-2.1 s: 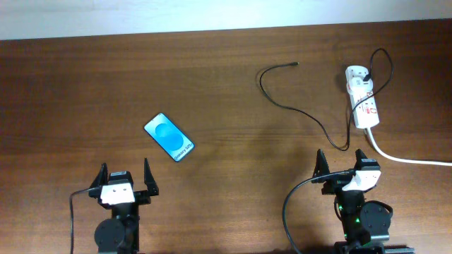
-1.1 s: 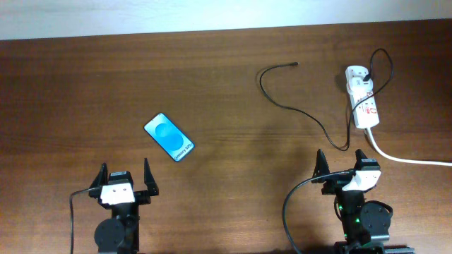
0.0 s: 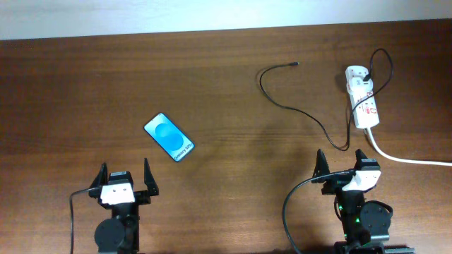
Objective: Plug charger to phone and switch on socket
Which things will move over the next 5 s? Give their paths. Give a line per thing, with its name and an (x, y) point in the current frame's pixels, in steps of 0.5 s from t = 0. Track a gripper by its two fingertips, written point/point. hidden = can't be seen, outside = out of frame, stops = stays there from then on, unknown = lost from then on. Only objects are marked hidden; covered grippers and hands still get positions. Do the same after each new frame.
robot's left gripper: (106, 165)/(144, 160) (106, 165)/(144, 160) (106, 165)/(144, 160) (106, 164)/(145, 159) (98, 141)/(138, 132) (143, 134)/(171, 114) (148, 132)/(174, 111) (148, 138)/(174, 119) (152, 145)/(177, 126) (156, 146)/(180, 128) (157, 151)/(180, 131)

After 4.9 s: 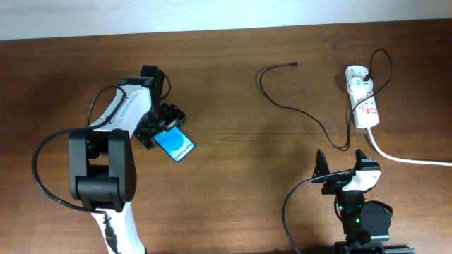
blue-screen smartphone: (169, 137) (167, 140) (167, 140) (167, 140) (166, 140) (167, 142) (171, 141) (179, 137) (191, 135) (196, 132) (200, 129)
robot's left gripper: (156, 147)/(180, 127) (157, 153)/(179, 133) (155, 149)/(180, 132) (155, 149)/(179, 133) (155, 149)/(178, 134) (157, 150)/(176, 137) (158, 149)/(178, 135) (175, 148)/(194, 132) (190, 145)/(207, 126) (193, 144)/(208, 124) (200, 141)/(213, 120)
robot's right gripper: (320, 151)/(356, 151) (320, 151)/(356, 151) (320, 151)/(356, 151) (320, 151)/(356, 151) (320, 151)/(356, 151) (320, 151)/(356, 151) (320, 151)/(356, 151) (320, 151)/(356, 151) (307, 155)/(335, 151) (299, 164)/(313, 172) (289, 131)/(303, 141)

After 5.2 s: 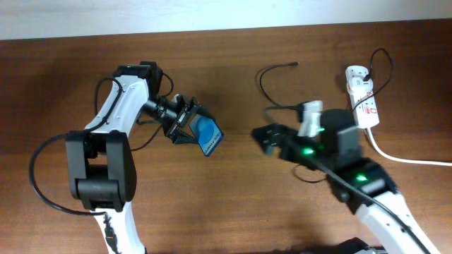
blue-screen smartphone: (201, 128) (201, 128) (201, 128) (202, 128) (201, 129) (201, 130) (223, 125) (263, 127) (239, 130) (197, 133) (189, 135)
robot's left gripper: (200, 140)/(214, 119) (200, 140)/(214, 119) (200, 140)/(214, 119) (200, 140)/(214, 119) (199, 141)/(213, 120) (198, 142)/(214, 119) (173, 126)/(189, 102) (74, 130)/(109, 114) (142, 155)/(140, 131) (167, 151)/(166, 133) (184, 139)/(184, 127)
robot's right gripper: (252, 133)/(275, 140) (202, 134)/(225, 135) (198, 128)/(214, 131) (201, 129)/(210, 131) (204, 134)/(208, 135) (205, 135)/(207, 135) (218, 131)/(219, 131) (287, 147)/(287, 147) (233, 123)/(233, 123) (202, 132)/(202, 133) (192, 141)/(192, 142)

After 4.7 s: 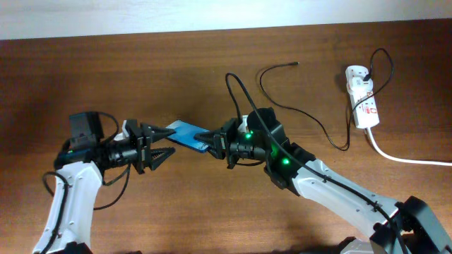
black charger cable: (322, 120) (322, 120) (322, 120) (322, 120) (322, 120) (326, 122) (337, 126) (330, 133) (327, 133) stops
robot's left gripper: (174, 149)/(174, 132) (184, 137)/(184, 130) (184, 134)/(184, 131) (177, 135)/(177, 134) (181, 131)/(181, 130) (180, 131)/(180, 130) (180, 132)/(180, 131) (180, 132)/(180, 131) (179, 132)/(180, 131) (179, 133)/(179, 132) (182, 122)/(183, 122)
robot's right gripper: (196, 139)/(196, 139) (195, 136)/(195, 137) (191, 138)/(191, 138) (206, 136)/(221, 160) (276, 71)/(294, 93) (250, 71)/(266, 80) (274, 118)/(274, 119) (252, 152)/(271, 148) (257, 119)/(281, 129) (259, 122)/(264, 126) (260, 124)/(261, 125)

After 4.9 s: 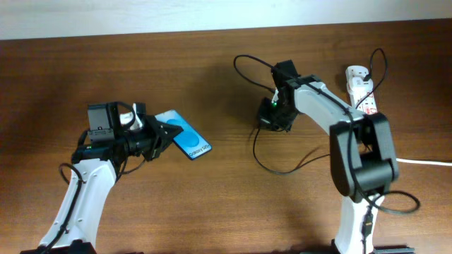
blue-screen smartphone: (183, 135) (196, 102) (221, 113) (221, 112) (220, 111) (220, 110) (216, 108) (217, 111) (218, 112) (219, 110) (221, 108)
black charger cable: (326, 133) (326, 138) (319, 138) (318, 138) stops
robot's left gripper: (180, 130)/(181, 130) (197, 98)/(197, 98) (221, 108)/(221, 107) (221, 106)/(221, 106) (220, 104)/(220, 104) (220, 104)/(220, 104) (219, 108)/(219, 107) (219, 108)/(219, 108) (219, 107)/(219, 107) (211, 98)/(211, 98) (220, 107)/(220, 107)
robot's right gripper: (260, 126)/(260, 126) (267, 168)/(267, 168) (249, 163)/(249, 163) (235, 164)/(235, 164) (235, 166)/(235, 166) (233, 163)/(233, 163) (232, 164)/(238, 162) (227, 178)/(248, 163) (227, 162)/(227, 162) (218, 150)/(221, 149) (232, 168)/(269, 148)

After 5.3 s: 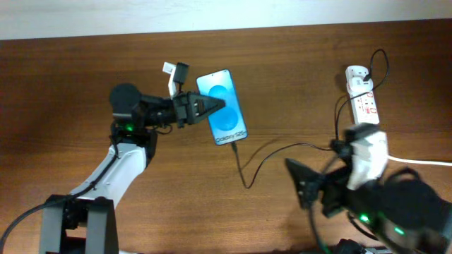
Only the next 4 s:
blue-screen smartphone: (222, 107) (243, 121) (234, 126) (230, 123) (226, 123) stops
robot's left gripper: (223, 102)/(223, 102) (248, 103)/(248, 103) (232, 124)/(232, 124) (231, 118)/(232, 118) (228, 119)/(228, 119) (228, 121)/(234, 119) (217, 122)/(239, 115) (191, 119)/(218, 112) (117, 13)/(159, 6)
robot's right gripper: (289, 160)/(331, 143) (308, 160)/(352, 148) (306, 164)/(351, 153) (292, 162)/(337, 151) (280, 158)/(324, 150) (280, 157)/(324, 150) (279, 149)/(323, 144) (283, 134)/(327, 141) (371, 136)/(371, 136)

